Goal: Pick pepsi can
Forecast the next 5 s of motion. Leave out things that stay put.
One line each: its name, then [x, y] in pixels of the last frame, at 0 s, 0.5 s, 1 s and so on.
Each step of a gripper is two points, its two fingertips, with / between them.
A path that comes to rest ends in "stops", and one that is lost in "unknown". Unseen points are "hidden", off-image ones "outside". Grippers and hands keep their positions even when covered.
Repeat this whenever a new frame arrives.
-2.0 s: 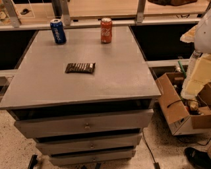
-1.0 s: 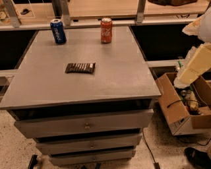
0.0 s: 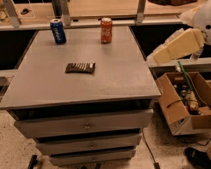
robot gripper: [148, 61]/[180, 17] [137, 44]/[170, 6] [124, 30]/[159, 1] [110, 18]/[147, 1] [96, 6]/[135, 0] [91, 6]/[129, 0] [88, 10]/[127, 0] [72, 19]/[111, 5] [53, 37]/[92, 21] [53, 48]/[91, 37] [61, 51]/[98, 45]

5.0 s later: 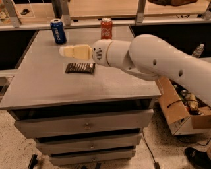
robot gripper: [61, 51]/[98, 45] [64, 50]/[101, 40] [69, 50]/[104, 36] [67, 50]/[100, 36] [66, 49]/[97, 37] [68, 45]/[97, 32] [67, 45]/[95, 32] [64, 43]/[92, 28] [61, 41]/[86, 26] [58, 41]/[81, 25] [56, 41]/[75, 24]

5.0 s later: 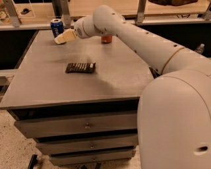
blue pepsi can: [58, 32] [58, 32] [58, 32] [58, 32] [58, 32] [59, 31] [60, 30] [61, 31] [63, 29] [65, 26] [64, 21]
robot gripper: [56, 41]/[75, 24] [55, 40]/[73, 24] [49, 38]/[68, 25] [48, 38]/[66, 25] [48, 36]/[64, 25] [54, 32]/[61, 27] [54, 32]/[61, 27] [56, 33]/[63, 27] [58, 31]/[65, 25] [59, 29]/[67, 23] [58, 23]/[66, 17]

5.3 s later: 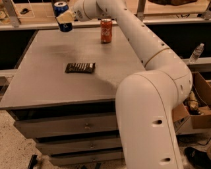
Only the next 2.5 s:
blue pepsi can: [63, 17] [63, 14] [62, 11] [61, 9] [61, 8] [65, 28]
robot gripper: [57, 19]/[65, 14] [57, 16]/[65, 11] [56, 13]/[64, 8] [55, 11]/[63, 5] [55, 11]/[63, 5] [53, 14]/[67, 4]

